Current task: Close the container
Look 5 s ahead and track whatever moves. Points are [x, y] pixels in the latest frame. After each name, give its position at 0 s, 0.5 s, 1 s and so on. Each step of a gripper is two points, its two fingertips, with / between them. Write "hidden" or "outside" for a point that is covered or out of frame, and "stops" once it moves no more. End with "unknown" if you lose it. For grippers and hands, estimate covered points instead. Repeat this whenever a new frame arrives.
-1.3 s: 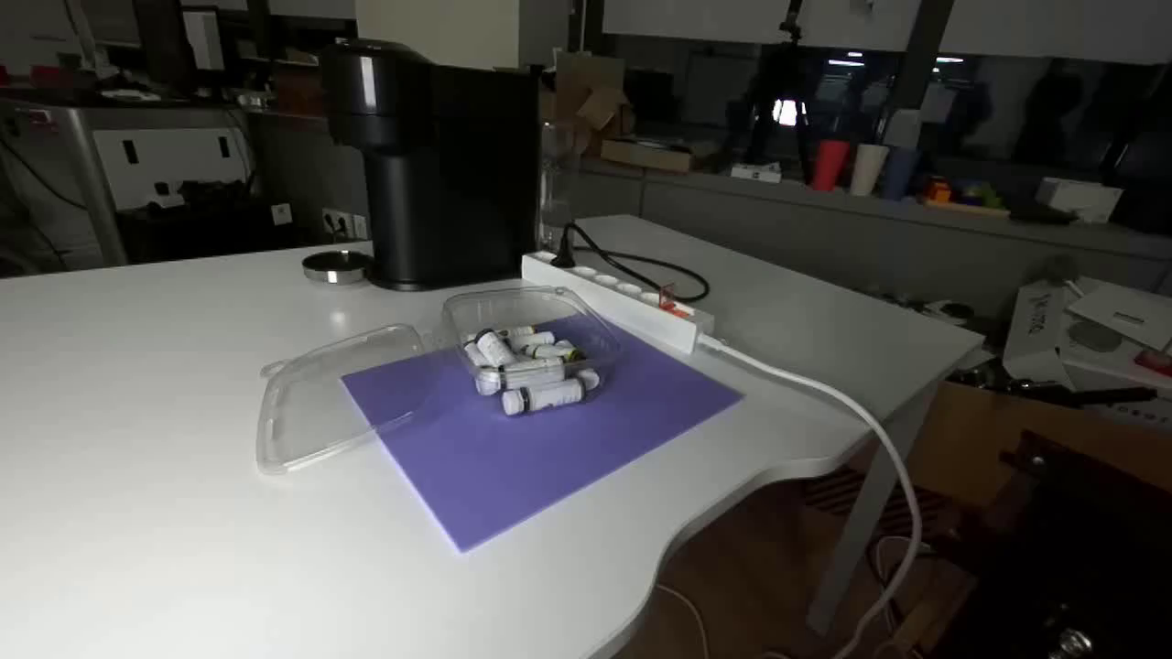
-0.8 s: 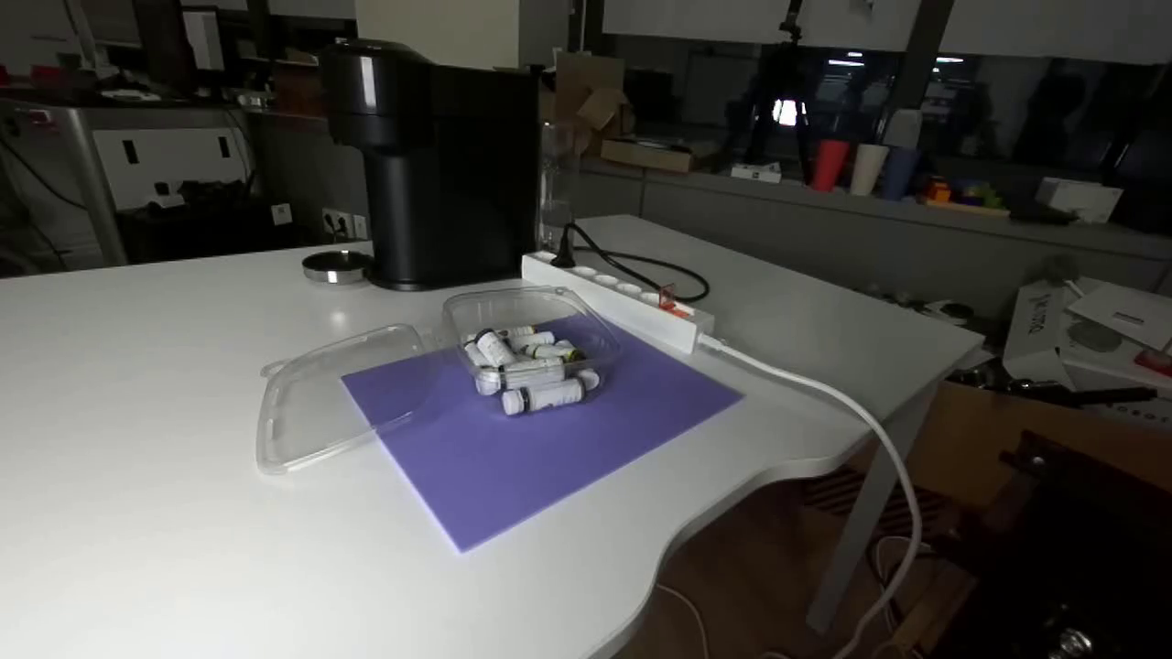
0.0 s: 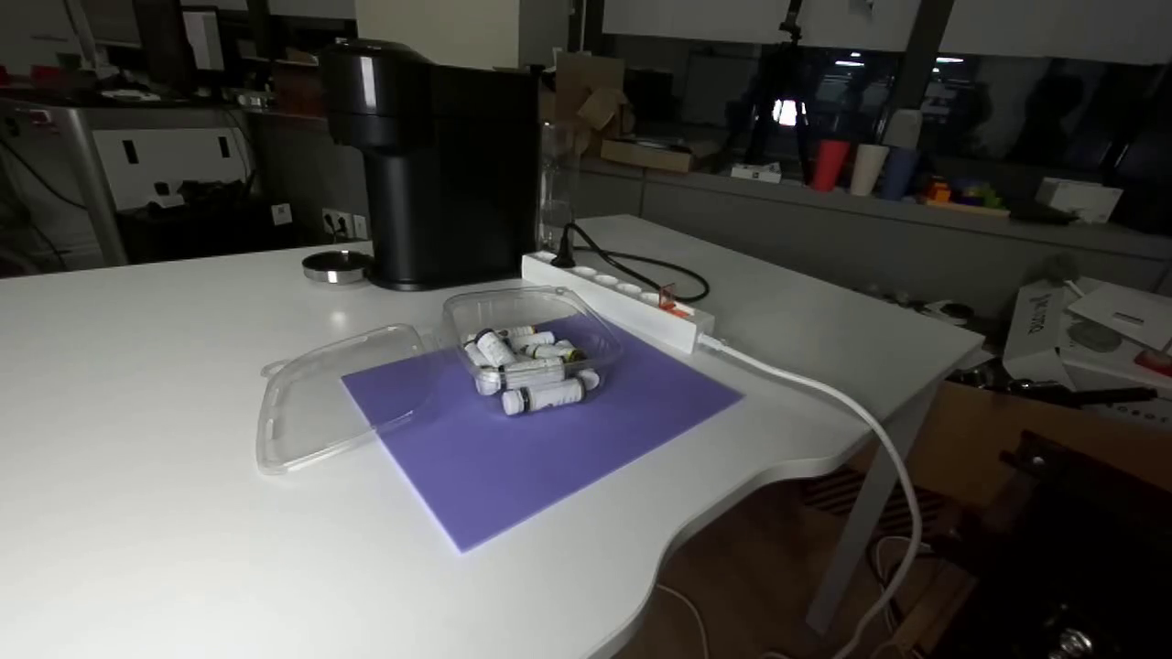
gripper: outside [512, 55]/[410, 112] [497, 92]/[414, 152] [450, 164]/[427, 224] [432, 240]/[441, 296] [418, 267]/[438, 331] [388, 281]/[411, 360] [389, 303]/[417, 383] [380, 335]/[422, 413] [378, 350]/[423, 428] [367, 350]/[399, 433]

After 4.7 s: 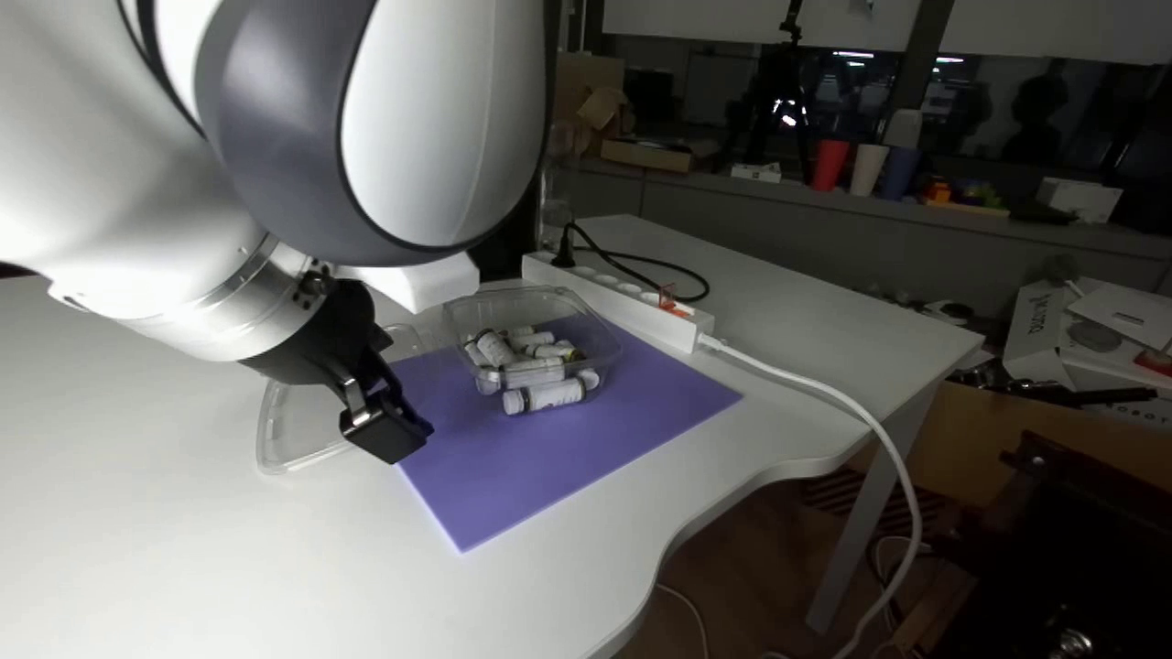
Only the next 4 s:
clear plastic container lid: [342, 395] [338, 389] [331, 375] [333, 342] [345, 308] [390, 270] [460, 259] [510, 300] [524, 320]
gripper: [376, 352]/[415, 432] [364, 347]/[396, 430] [347, 332]/[378, 417] [340, 287]/[369, 376] [340, 236]/[356, 333] [374, 193]/[378, 294] [479, 183]/[462, 277] [570, 172]/[541, 255] [587, 204]/[537, 270]

